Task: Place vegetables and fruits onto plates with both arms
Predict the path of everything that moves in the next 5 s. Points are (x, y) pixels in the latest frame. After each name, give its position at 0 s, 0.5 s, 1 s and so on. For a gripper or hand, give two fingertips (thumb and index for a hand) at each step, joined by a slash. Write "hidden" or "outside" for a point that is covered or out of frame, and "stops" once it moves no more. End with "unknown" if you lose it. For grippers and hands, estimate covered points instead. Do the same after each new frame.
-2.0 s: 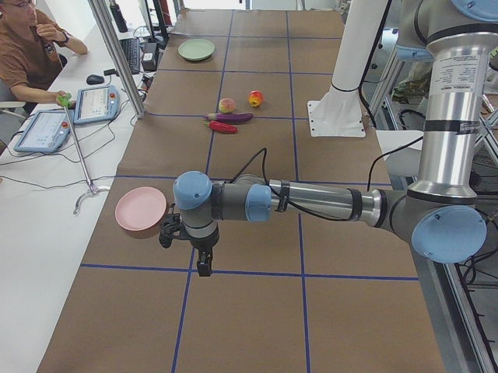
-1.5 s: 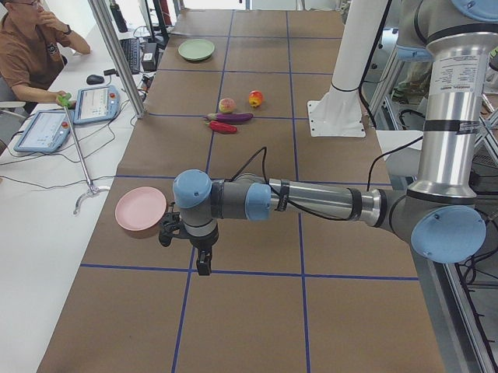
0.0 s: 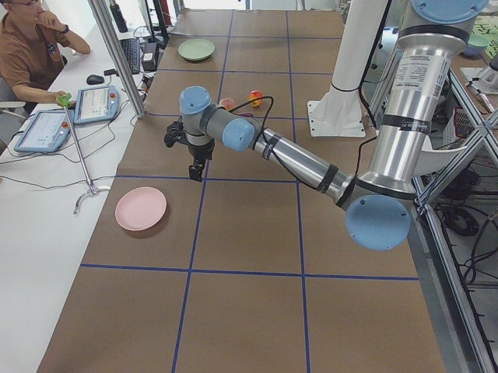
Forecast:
red chili pepper: hidden hidden (222, 127) (222, 127) (222, 127) (222, 127) (222, 127) (222, 127) (216, 125) (211, 122) (202, 127)
hand on the right: (38, 18)/(37, 12) (42, 14)/(40, 8) (45, 11)/(43, 5) stops
robot's left gripper: (198, 181)/(208, 161) (208, 152)/(213, 134) (214, 135)/(215, 120) (215, 132)/(216, 118) (220, 131)/(220, 117) (219, 132)/(220, 118) (219, 134)/(220, 121) (220, 135)/(221, 123) (222, 133)/(222, 126) (214, 127)/(215, 122) (200, 130)/(200, 124)
robot's right gripper: (240, 3)/outside (239, 3)/outside (239, 4)/outside (238, 5)/outside (238, 5)/(239, 0) (238, 5)/(239, 0) (238, 5)/(239, 0) (238, 5)/(239, 0) (238, 5)/(239, 0) (234, 5)/(236, 0) (228, 14)/(230, 10)

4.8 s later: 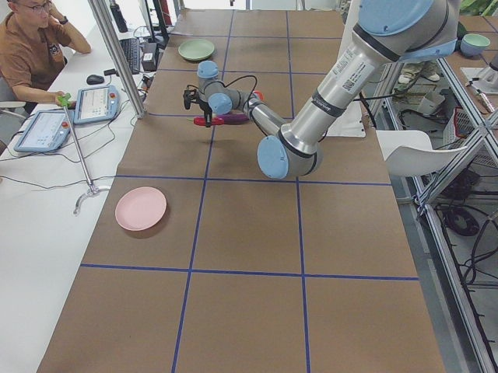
red chili pepper: (208, 121) (196, 132) (186, 143) (179, 153) (175, 159) (174, 163) (172, 166) (172, 167) (171, 168) (164, 175) (151, 187)
red-yellow pomegranate: (255, 99) (255, 99) (255, 99) (255, 99) (255, 99) (255, 99) (255, 99) (255, 99) (255, 99) (249, 93) (238, 82)
robot's left gripper: (207, 127)/(207, 122) (196, 137)/(196, 131) (185, 150)/(186, 144) (177, 160)/(178, 154) (176, 165)/(177, 158) (173, 169)/(175, 163) (172, 173)/(173, 167) (172, 175)/(173, 168) (172, 175)/(173, 169) (170, 180)/(172, 174) (155, 191)/(156, 185)
robot's right gripper: (231, 9)/(233, 4) (226, 24)/(228, 19) (235, 48)/(237, 41) (247, 72)/(250, 65) (258, 87)/(259, 79) (259, 95)/(260, 87) (257, 98)/(258, 89) (255, 100)/(256, 91) (254, 102)/(255, 94) (251, 101)/(252, 94) (238, 90)/(241, 83)

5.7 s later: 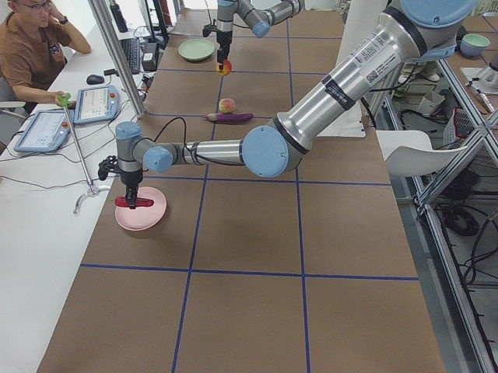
red chili pepper: (133, 202) (137, 210) (138, 214) stops
red-yellow pomegranate: (224, 68) (215, 57) (206, 46) (200, 37) (200, 41) stops
robot's left gripper: (134, 208)/(135, 202) (136, 211)/(139, 202) (130, 201)/(135, 186) (139, 163)/(143, 148) (173, 131)/(174, 117) (202, 117)/(201, 104) (217, 115)/(216, 103) (239, 115)/(240, 103) (244, 120)/(245, 109) (242, 123)/(243, 113) (241, 124)/(242, 117)
robot's right gripper: (221, 70)/(225, 65) (213, 60)/(215, 54) (204, 49)/(205, 42) (199, 41)/(199, 34) (198, 44)/(197, 36) (198, 46)/(197, 38) (199, 47)/(198, 38) (197, 45)/(197, 36) (199, 40)/(199, 32) stops

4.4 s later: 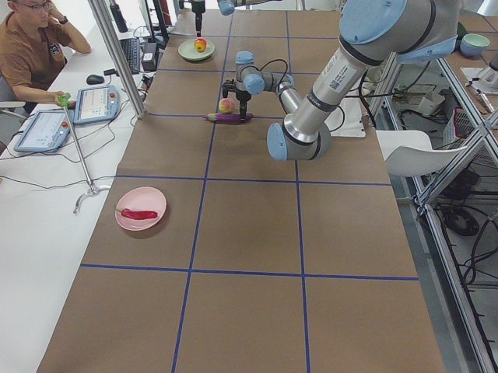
purple eggplant: (230, 117) (225, 116) (219, 116) (205, 122) (182, 137) (159, 153) (145, 163) (140, 171) (137, 182) (136, 190) (135, 199)
pink-yellow peach: (227, 106) (227, 106) (227, 106) (227, 106) (227, 106) (227, 106) (227, 106) (225, 103) (220, 97) (210, 81) (201, 64)
robot's left gripper: (242, 123)/(243, 112) (241, 125)/(242, 116) (238, 121)/(238, 116) (220, 122)/(220, 117) (198, 134)/(197, 129) (173, 158)/(173, 152) (161, 169)/(161, 163) (156, 174)/(156, 167) (154, 187)/(154, 180) (151, 207)/(152, 201) (150, 207)/(151, 199)
robot's right gripper: (199, 38)/(200, 30) (200, 37)/(201, 30) (203, 41)/(204, 35) (208, 53)/(211, 47) (214, 75)/(217, 68) (214, 96)/(218, 87) (221, 106)/(225, 96) (225, 111)/(228, 101) (219, 104)/(223, 96) (205, 86)/(210, 78) (196, 69)/(200, 61)

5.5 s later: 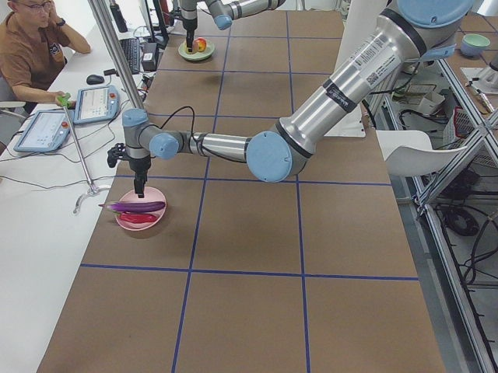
robot's left gripper: (142, 198)/(145, 183) (141, 186)/(144, 171) (140, 184)/(143, 169) (138, 179)/(142, 163) (139, 200)/(149, 181) (152, 234)/(163, 211) (181, 261)/(192, 234) (198, 279)/(207, 251) (202, 279)/(209, 251) (204, 275)/(211, 247) (204, 275)/(211, 247)
robot's right gripper: (191, 53)/(192, 45) (193, 52)/(193, 43) (196, 54)/(195, 45) (196, 49)/(196, 39) (207, 29)/(207, 19) (223, 19)/(223, 10) (235, 18)/(235, 10) (241, 12)/(241, 6) (243, 10)/(244, 4) (245, 9)/(247, 4) (246, 8)/(248, 3)

